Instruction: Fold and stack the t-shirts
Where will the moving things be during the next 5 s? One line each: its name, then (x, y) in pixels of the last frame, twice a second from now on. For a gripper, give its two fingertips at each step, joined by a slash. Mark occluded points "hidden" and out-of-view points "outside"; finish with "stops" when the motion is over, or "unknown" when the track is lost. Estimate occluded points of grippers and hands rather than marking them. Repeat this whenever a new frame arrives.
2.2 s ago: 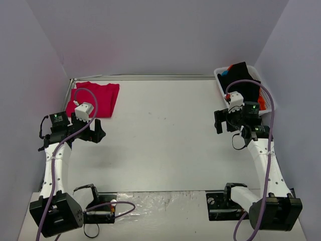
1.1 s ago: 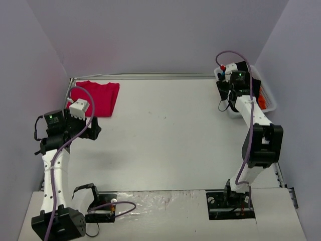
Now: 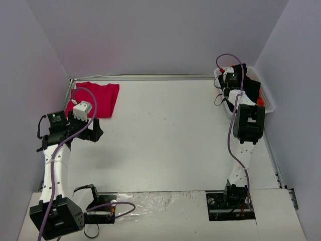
black t-shirt: (240, 88) (240, 90) (232, 89) (211, 94) (187, 115) (185, 126) (185, 126) (184, 128) (179, 129) (173, 123) (197, 128)
left gripper: (103, 132)/(96, 119) (103, 132)/(96, 119) (103, 132)/(96, 119) (103, 133)/(96, 120) (103, 134)/(97, 121) (105, 135)/(98, 122) (105, 136)/(99, 122) stops
right gripper: (227, 90)/(222, 78) (231, 86)/(228, 82) (224, 81)/(223, 79) (208, 81)/(207, 78) (197, 98)/(194, 92) (192, 113)/(185, 102) (173, 112)/(166, 103) (166, 115)/(162, 110) (164, 111)/(162, 108) (176, 97)/(174, 94) (208, 109)/(205, 104)

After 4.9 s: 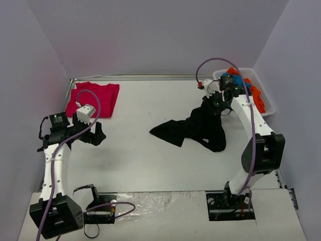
black t-shirt: (197, 128) (196, 131) (196, 131) (196, 131) (196, 131) (194, 132) (182, 127) (179, 113) (170, 119) (163, 127) (152, 138)
left gripper: (105, 137)/(99, 123) (116, 139)/(112, 125) (136, 143)/(142, 129) (146, 139)/(152, 129) (149, 134)/(154, 128) (145, 130)/(147, 128) (130, 121)/(132, 119) (115, 112)/(117, 110) (116, 123)/(117, 121) (123, 140)/(125, 137) (133, 151)/(136, 138)
right gripper: (209, 107)/(207, 104) (206, 117)/(199, 103) (207, 122)/(200, 108) (206, 124)/(199, 110) (205, 126)/(197, 113) (205, 120)/(202, 116) (207, 108)/(205, 105) (213, 93)/(212, 90) (200, 92)/(198, 89) (176, 93)/(174, 90) (163, 109)/(155, 100)

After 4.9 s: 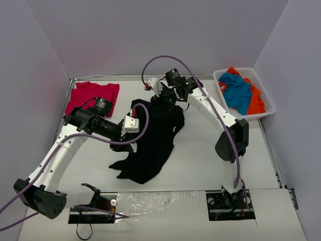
black t-shirt: (152, 139) (152, 138) (152, 138) (152, 138) (162, 136) (164, 136) (164, 136) (164, 136) (164, 136) (164, 121) (162, 126)
left gripper: (132, 152)/(135, 139) (134, 150)/(136, 137) (133, 147)/(135, 134) (131, 144)/(134, 132) (128, 127)/(130, 116) (133, 105)/(136, 91) (137, 106)/(140, 91) (140, 104)/(142, 90) (141, 106)/(143, 102) (108, 94)/(110, 91) (97, 115)/(100, 110)
right gripper: (160, 108)/(152, 100) (183, 112)/(172, 102) (186, 117)/(176, 106) (184, 117)/(181, 113) (201, 116)/(199, 113) (200, 127)/(195, 116) (195, 137)/(188, 122) (193, 136)/(187, 123) (192, 129)/(190, 127) (211, 106)/(209, 104) (216, 105)/(215, 102)

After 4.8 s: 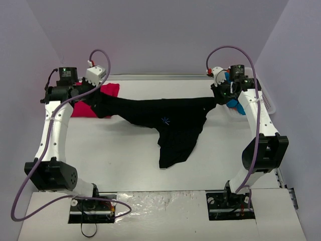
black t-shirt: (164, 122) (161, 133) (158, 145) (157, 145) (157, 145) (157, 145) (157, 144) (157, 142) (157, 139) (164, 127) (176, 119)
left gripper: (96, 105)/(98, 102) (100, 129)/(104, 120) (104, 153)/(110, 139) (104, 157)/(111, 139) (103, 162)/(111, 143) (103, 165)/(110, 147) (101, 159)/(107, 143) (98, 146)/(102, 136) (94, 133)/(96, 129) (83, 116)/(85, 113) (75, 109)/(76, 106)
right gripper: (217, 101)/(216, 98) (214, 110)/(213, 107) (212, 119)/(210, 116) (210, 121)/(208, 118) (207, 123)/(205, 120) (204, 125)/(202, 122) (204, 123)/(202, 120) (206, 119)/(204, 116) (207, 115)/(205, 112) (218, 97)/(216, 94) (234, 83)/(233, 80)

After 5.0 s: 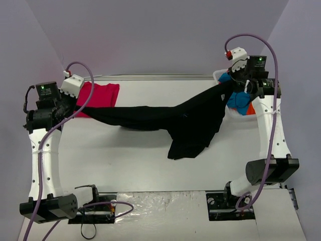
black t-shirt: (176, 119) (172, 114) (171, 107) (173, 117) (175, 125) (172, 123) (169, 122) stops
left gripper: (75, 109)/(76, 106) (73, 104)/(74, 101) (78, 93)/(79, 90) (65, 98)/(66, 95) (58, 102)/(60, 99) (87, 99)/(92, 89) (110, 98)/(118, 82) (114, 141)/(124, 128) (118, 164)/(129, 154) (118, 171)/(133, 165) (120, 173)/(138, 169)
right gripper: (234, 83)/(233, 80) (242, 81)/(240, 78) (241, 68)/(239, 65) (257, 71)/(255, 68) (268, 74)/(267, 70) (250, 78)/(248, 65) (233, 85)/(231, 65) (227, 112)/(222, 95) (222, 123)/(216, 106) (220, 125)/(214, 107) (219, 126)/(214, 108)

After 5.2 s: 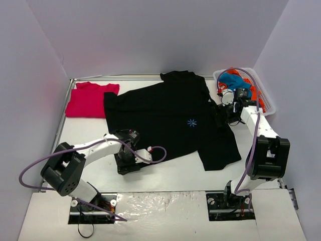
black t-shirt: (169, 122) (169, 122) (168, 119) (167, 117) (165, 116) (163, 116) (162, 115) (161, 115) (159, 120) (155, 127) (156, 123)
left gripper: (121, 174)/(139, 169) (124, 166)/(128, 165) (115, 148)/(118, 146) (106, 132)/(109, 130) (104, 130)/(107, 128) (102, 128)/(105, 127) (101, 128)/(104, 126) (99, 130)/(102, 128) (96, 143)/(99, 141) (93, 162)/(96, 159) (93, 150)/(96, 148)
right gripper: (219, 127)/(214, 108) (219, 128)/(213, 110) (222, 142)/(212, 126) (223, 155)/(210, 141) (214, 160)/(199, 150) (204, 166)/(188, 159) (196, 166)/(184, 163) (195, 160)/(190, 158) (203, 158)/(200, 156) (209, 158)/(207, 156) (206, 134)/(204, 132)

